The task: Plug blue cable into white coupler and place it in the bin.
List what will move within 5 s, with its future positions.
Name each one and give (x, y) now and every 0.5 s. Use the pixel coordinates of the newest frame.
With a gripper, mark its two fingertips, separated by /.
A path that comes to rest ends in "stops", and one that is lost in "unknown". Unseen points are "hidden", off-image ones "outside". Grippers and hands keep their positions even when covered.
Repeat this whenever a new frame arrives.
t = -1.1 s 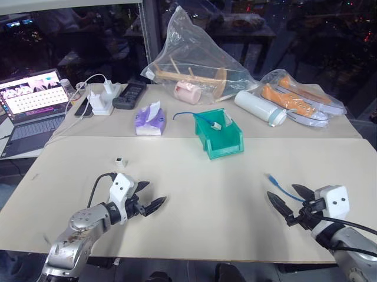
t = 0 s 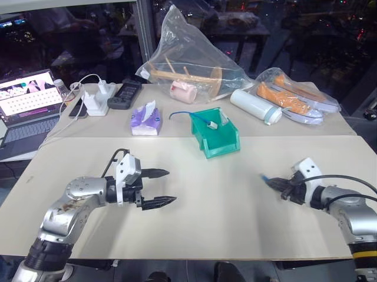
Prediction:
blue network cable: (290, 193) (244, 203) (246, 204) (248, 205) (258, 195) (267, 183) (267, 176) (262, 169) (251, 148) (247, 129) (255, 128)
white coupler: (120, 162) (120, 162) (120, 162) (120, 162) (120, 162) (120, 162) (120, 162) (120, 162) (120, 162) (121, 162) (135, 164)
left gripper: (170, 173)/(177, 198) (196, 194)/(196, 223) (206, 201)/(205, 222) (215, 207)/(215, 214) (225, 200)/(226, 205) (233, 192)/(234, 198) (228, 191)/(230, 198) (191, 184)/(199, 196) (129, 182)/(148, 190) (110, 168)/(131, 169) (131, 163)/(143, 164)
right gripper: (268, 179)/(266, 182) (217, 209)/(216, 214) (229, 191)/(227, 214) (258, 185)/(246, 206) (246, 180)/(242, 199) (232, 176)/(238, 194) (238, 181)/(241, 191) (235, 173)/(238, 181) (224, 161)/(225, 168) (219, 150)/(221, 157) (227, 149)/(229, 156)

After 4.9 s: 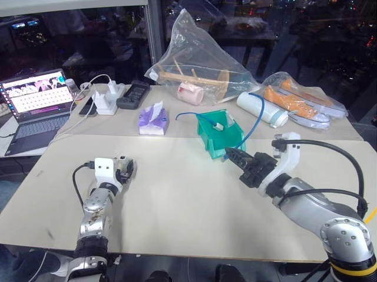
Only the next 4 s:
blue network cable: (254, 127) (262, 133) (261, 143) (253, 154) (246, 161) (240, 162) (238, 163) (239, 170) (252, 160)
white coupler: (124, 161) (181, 177) (207, 187) (214, 192) (219, 196) (221, 198) (223, 199) (222, 204) (233, 192)
left gripper: (118, 160)/(132, 160) (182, 175)/(186, 180) (209, 185)/(212, 192) (215, 190)/(219, 197) (220, 194)/(225, 202) (222, 196)/(226, 203) (224, 197)/(229, 203) (223, 202)/(228, 209) (211, 200)/(222, 217)
right gripper: (225, 148)/(227, 155) (236, 154)/(238, 161) (235, 164)/(237, 172) (228, 174)/(231, 181) (223, 182)/(225, 189) (222, 184)/(225, 191) (222, 186)/(226, 193) (221, 191)/(224, 198) (234, 178)/(237, 184)

